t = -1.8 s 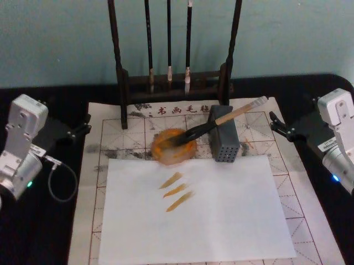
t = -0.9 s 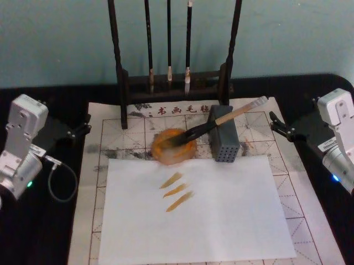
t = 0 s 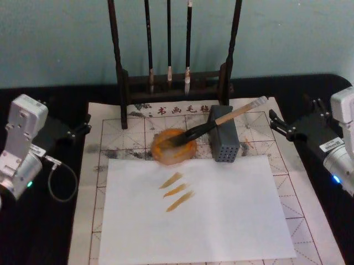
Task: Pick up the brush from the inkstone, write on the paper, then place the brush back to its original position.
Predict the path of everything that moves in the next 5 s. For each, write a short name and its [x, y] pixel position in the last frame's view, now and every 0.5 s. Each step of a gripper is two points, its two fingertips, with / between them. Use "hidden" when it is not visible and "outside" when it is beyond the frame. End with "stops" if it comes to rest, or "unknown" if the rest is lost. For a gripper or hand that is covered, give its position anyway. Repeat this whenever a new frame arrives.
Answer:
robot's right gripper: [272, 111]/[304, 96] [265, 115]/[294, 107] [259, 103]/[280, 104] [250, 100]/[266, 105] [244, 95]/[256, 104] [246, 92]/[255, 103] [244, 95]/[252, 107] stops

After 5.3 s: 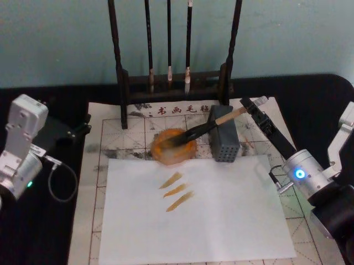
large calligraphy brush with wooden handle: [212, 124] [212, 125] [213, 124] [216, 122] [219, 119] [222, 131] [223, 145] [226, 157] [225, 165] [223, 170] [219, 171]
robot's right gripper: [246, 98]/[250, 104] [248, 101]/[249, 103] [248, 101]/[249, 103] [249, 97]/[251, 100] [257, 93]/[258, 95] [261, 99]/[262, 101] [261, 109]/[262, 110] [262, 120]/[262, 120] [258, 128]/[259, 128] [253, 131]/[254, 130] [248, 131]/[249, 130]

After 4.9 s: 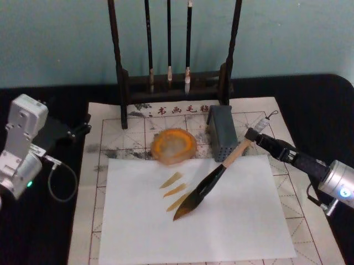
large calligraphy brush with wooden handle: [220, 171] [216, 171] [220, 168] [224, 166] [228, 163] [231, 156] [234, 149] [230, 139] [225, 128] [218, 121] [208, 119]
robot's right gripper: [249, 131]/[250, 130] [245, 131]/[246, 130] [247, 131]/[248, 130] [253, 129]/[255, 128] [259, 126]/[261, 126] [264, 123]/[266, 123] [270, 112]/[271, 112] [268, 110]/[269, 110] [265, 95]/[266, 96] [250, 89]/[253, 90] [241, 89]/[244, 90]

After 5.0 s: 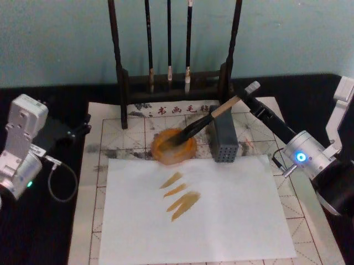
robot's right gripper: [241, 89]/[244, 90] [240, 91]/[242, 92] [241, 95]/[243, 97] [241, 99]/[244, 100] [242, 100]/[244, 101] [242, 100]/[244, 101] [238, 98]/[245, 102] [236, 96]/[248, 104] [237, 95]/[249, 103] [243, 103]/[260, 106] [254, 120]/[278, 113]

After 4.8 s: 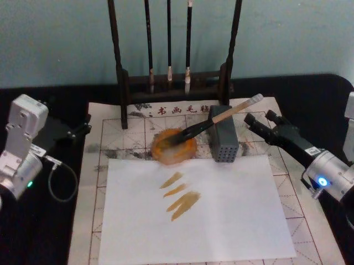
robot's right gripper: [249, 116]/[270, 112] [259, 116]/[286, 110] stops

